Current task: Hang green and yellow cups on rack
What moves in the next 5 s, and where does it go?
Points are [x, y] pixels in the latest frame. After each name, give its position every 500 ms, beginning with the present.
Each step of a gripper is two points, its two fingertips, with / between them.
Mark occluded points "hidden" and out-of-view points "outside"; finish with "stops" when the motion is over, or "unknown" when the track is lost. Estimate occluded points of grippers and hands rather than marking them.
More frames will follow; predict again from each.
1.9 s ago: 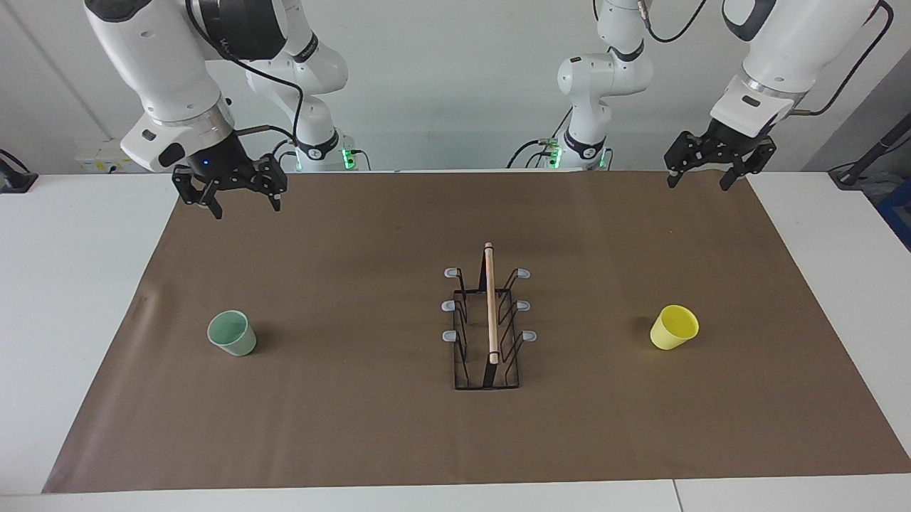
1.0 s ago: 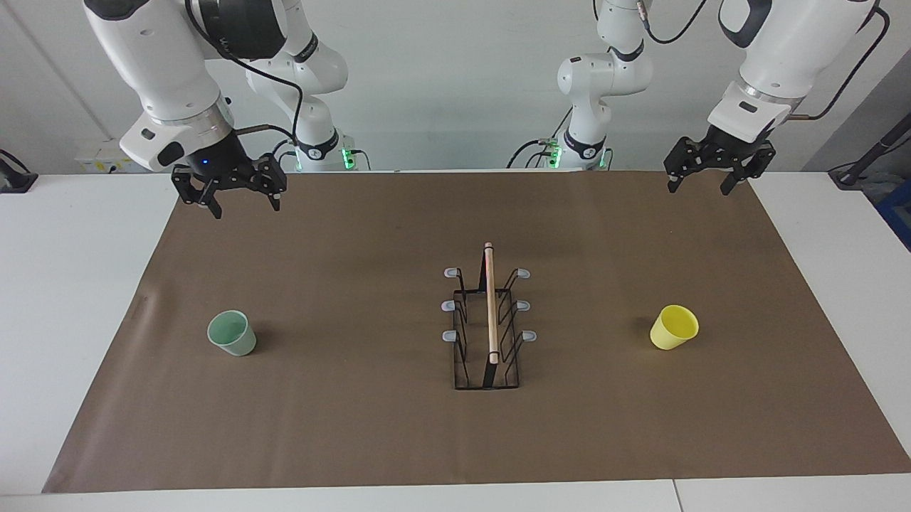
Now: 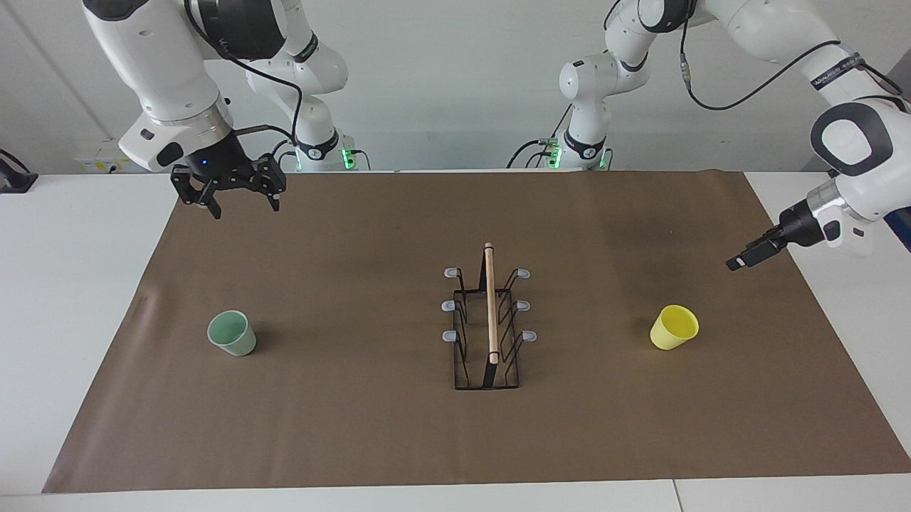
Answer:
robot's left gripper: [732, 265]/[751, 249] [740, 305]/[721, 274] [748, 325]/[713, 295] [737, 324]/[702, 296] [727, 324]/[690, 297] [715, 328]/[678, 303] [710, 334]/[672, 310] [704, 340]/[666, 316] [697, 344]/[660, 320] [693, 347]/[655, 324] [691, 350]/[653, 326]
robot's right gripper: [221, 214]/[274, 207] [223, 215]/[276, 208] [217, 247]/[269, 235] [206, 286]/[249, 260] [218, 304]/[243, 272] [229, 311]/[245, 278] [243, 321]/[246, 286] [268, 335]/[261, 301] [274, 349]/[267, 317] [261, 351]/[257, 319] [246, 353]/[242, 323]

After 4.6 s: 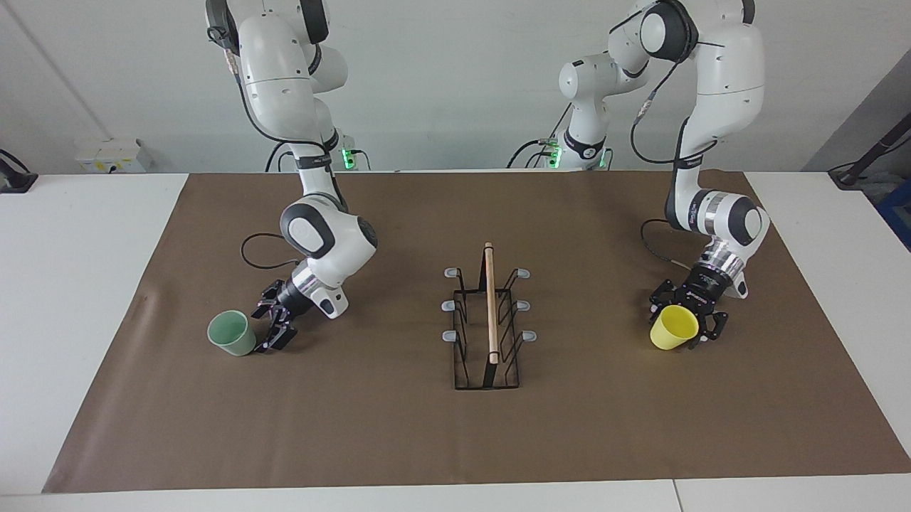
green cup: [232, 333] [231, 333] [229, 333] [227, 332] [223, 331] [217, 335] [210, 340] [213, 333] [219, 322] [254, 297] [299, 280]
yellow cup: [673, 327] [673, 327] [673, 327] [676, 328] [682, 329] [691, 318] [701, 304] [702, 293] [701, 282] [711, 274] [726, 270]
robot's left gripper: [692, 348]/[654, 324] [691, 350]/[653, 327] [689, 353]/[651, 329] [682, 353]/[654, 336] [687, 353]/[659, 336] [702, 345]/[678, 326] [712, 330]/[695, 311] [702, 319]/[692, 298] [706, 308]/[701, 286] [720, 299]/[719, 276] [730, 296]/[732, 272]
robot's right gripper: [258, 350]/[254, 319] [244, 354]/[240, 324] [237, 358]/[230, 328] [234, 360]/[225, 331] [228, 359]/[222, 339] [229, 362]/[222, 342] [220, 369]/[215, 348] [215, 366]/[216, 345] [223, 348]/[231, 325] [256, 322]/[268, 299] [302, 300]/[316, 277]

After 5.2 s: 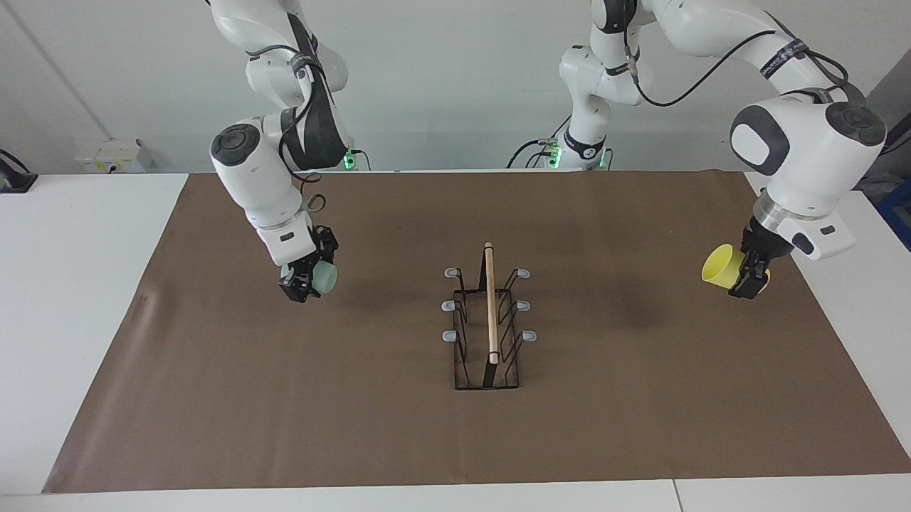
green cup: [316, 276] [340, 271] [349, 265] [355, 252] [375, 246] [423, 248] [454, 255] [455, 260] [460, 269] [459, 276] [457, 280]
yellow cup: [733, 269] [740, 267] [749, 266] [760, 263] stops
robot's left gripper: [735, 295]/[738, 270] [742, 292]/[746, 267] [750, 289]/[756, 263] [762, 286]/[770, 259] [778, 282]/[783, 253] [775, 283]/[779, 254] [777, 282]/[779, 252] [777, 282]/[779, 252] [777, 282]/[779, 252] [772, 283]/[773, 253] [771, 283]/[771, 253]
robot's right gripper: [318, 297]/[332, 274] [342, 293]/[356, 269] [356, 288]/[369, 261] [367, 273]/[378, 244] [387, 266]/[400, 235] [436, 268]/[452, 239] [462, 277]/[479, 250] [462, 279]/[478, 255] [469, 282]/[483, 258] [467, 294]/[481, 271] [463, 296]/[482, 267]

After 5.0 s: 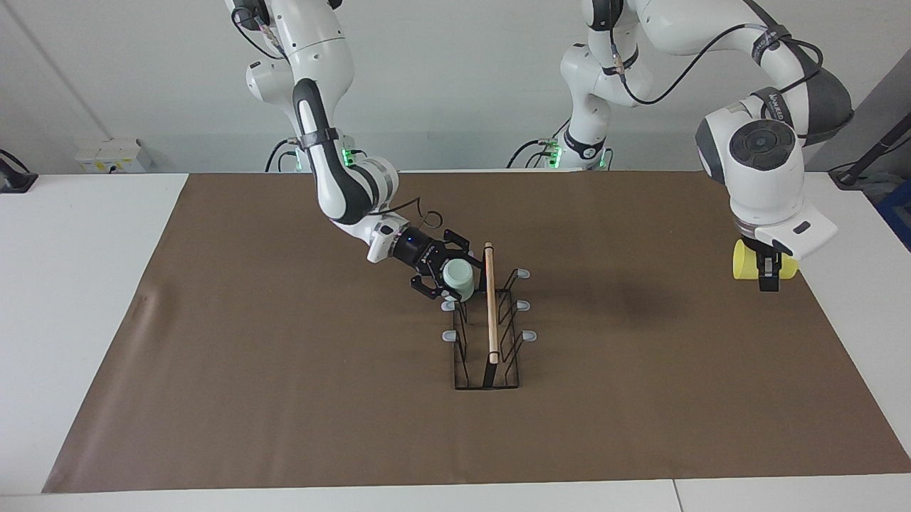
yellow cup: [764, 260] [737, 258] [700, 246] [667, 239] [637, 240] [608, 244] [580, 249] [557, 252] [546, 254] [538, 255] [535, 256]
robot's left gripper: [772, 283]/[771, 254] [748, 279]/[745, 249] [712, 264]/[709, 234] [681, 256]/[674, 228] [657, 255]/[646, 229] [606, 267]/[599, 241] [585, 271]/[579, 246] [570, 272]/[566, 247] [558, 272]/[555, 247] [551, 274]/[549, 249] [549, 276]/[546, 251]
robot's right gripper: [463, 296]/[482, 267] [460, 294]/[484, 260] [436, 292]/[457, 259] [402, 302]/[417, 271] [353, 300]/[362, 270] [322, 283]/[322, 249] [289, 240]/[295, 202] [272, 238]/[293, 200] [269, 230]/[307, 201] [252, 230]/[292, 204] [234, 228]/[280, 209]

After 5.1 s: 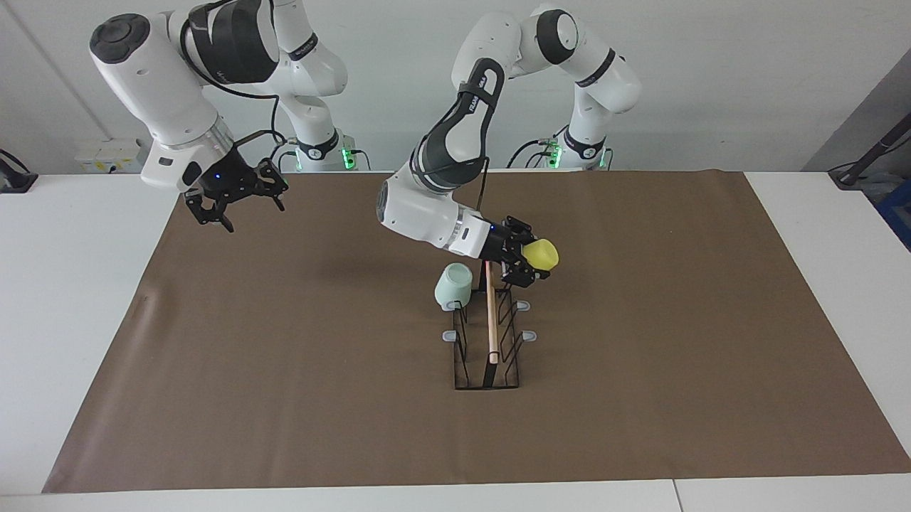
yellow cup: [535, 256] [522, 279] stops
robot's left gripper: [549, 276]/[546, 251] [545, 279]/[543, 246] [545, 280]/[542, 245] [552, 281]/[548, 246] [558, 281]/[553, 245] [568, 290]/[561, 252] [565, 292]/[557, 254] [557, 289]/[549, 252] [542, 278]/[537, 239] [533, 269]/[528, 230] [569, 268]/[566, 227]

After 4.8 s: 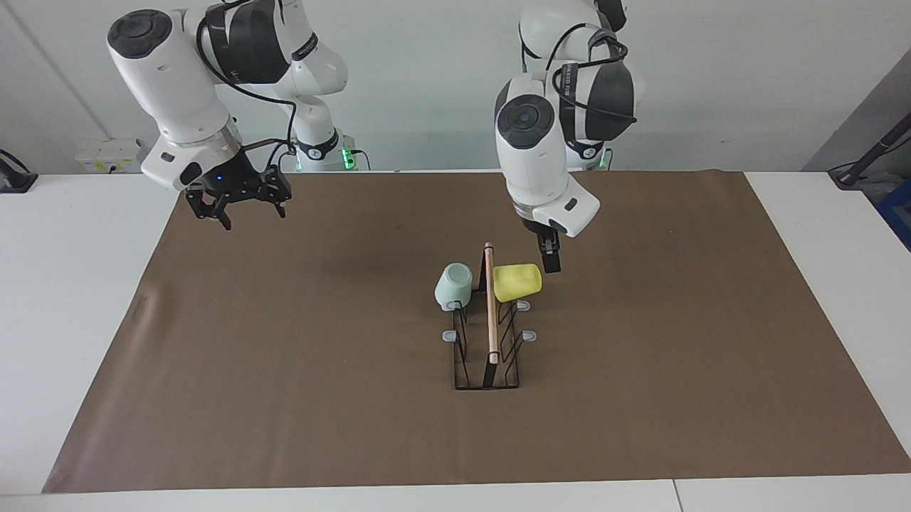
robot's left gripper: [551, 266]/[546, 227] [592, 262]/[596, 221] [650, 253]/[667, 216] [699, 241]/[727, 213] [743, 241]/[777, 223] [743, 240]/[782, 232] [714, 228]/[761, 225] [673, 200]/[721, 199] [672, 180]/[719, 177] [687, 177]/[734, 175] [677, 182]/[726, 181]
robot's right gripper: [231, 226]/[281, 215] [230, 226]/[280, 215] [229, 225]/[280, 214] [216, 214]/[268, 204] [191, 206]/[244, 198] [192, 195]/[245, 187] stops

